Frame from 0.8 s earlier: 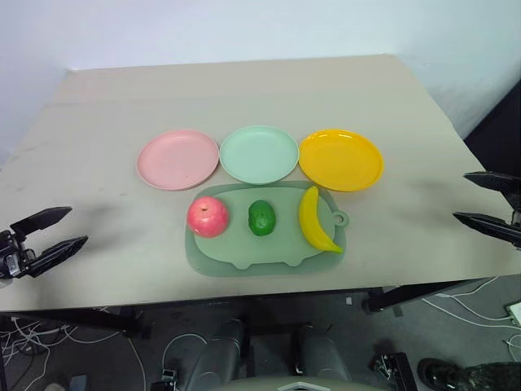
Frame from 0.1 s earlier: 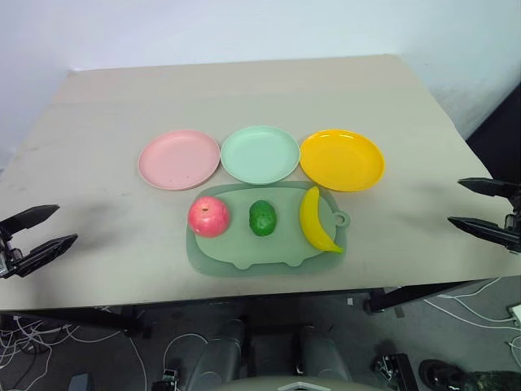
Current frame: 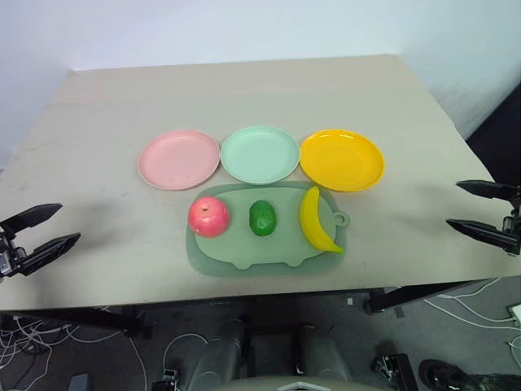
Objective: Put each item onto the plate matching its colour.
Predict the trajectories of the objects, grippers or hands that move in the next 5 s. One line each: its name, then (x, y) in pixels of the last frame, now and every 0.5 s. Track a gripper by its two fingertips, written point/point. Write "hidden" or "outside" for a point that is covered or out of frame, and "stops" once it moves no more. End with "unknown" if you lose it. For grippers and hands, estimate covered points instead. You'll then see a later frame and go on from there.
yellow banana: (313, 224) (313, 224) (313, 224) (313, 224) (313, 224) (313, 224) (321, 200) (342, 156) (335, 162) (329, 167) (329, 167)
left gripper: (63, 205)/(81, 234) (91, 196)/(107, 228) (116, 203)/(127, 239) (135, 211)/(142, 248) (139, 213)/(145, 250) (139, 214)/(148, 249) (138, 213)/(148, 248) stops
right gripper: (455, 183)/(445, 221) (449, 191)/(437, 227) (429, 200)/(421, 238) (408, 198)/(392, 230) (349, 193)/(325, 211) (322, 201)/(297, 218) (330, 189)/(306, 204) (353, 154)/(328, 164) (338, 153)/(313, 164) (308, 158)/(283, 170) (269, 196)/(243, 212)

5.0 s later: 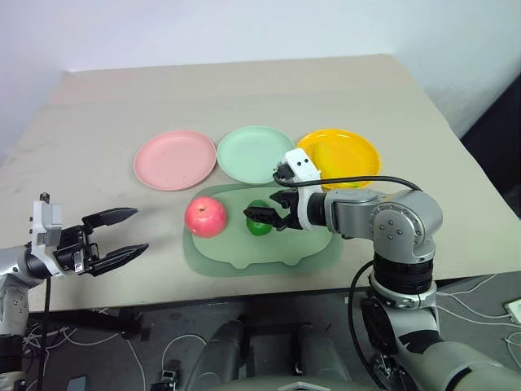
yellow banana: (329, 167) (329, 167) (325, 166) (321, 166) (319, 165) (319, 165) (322, 165) (329, 167) stops
green lime: (259, 218) (257, 217) (258, 183) (258, 150) (252, 145) (254, 154) (256, 161) (263, 161) stops
pinkish-red apple: (205, 217) (205, 217) (202, 218) (199, 219) (197, 219) (197, 218) (199, 216) (204, 216) (207, 216) (205, 211) (186, 192)
left gripper: (138, 210)/(149, 244) (138, 210)/(149, 244) (139, 211)/(151, 245) (140, 212)/(152, 245) (145, 210)/(157, 243) (154, 200)/(165, 233) (164, 192)/(175, 225) (181, 190)/(191, 223) (200, 189)/(208, 221) (206, 189)/(214, 220) (182, 171)/(196, 197)
right gripper: (269, 196)/(243, 212) (267, 210)/(241, 225) (267, 177)/(241, 190) (267, 144)/(242, 155) (276, 140)/(255, 154) (315, 152)/(301, 176) (357, 171)/(353, 207) (387, 205)/(398, 250) (381, 209)/(389, 254) (376, 208)/(380, 252) (373, 204)/(377, 247)

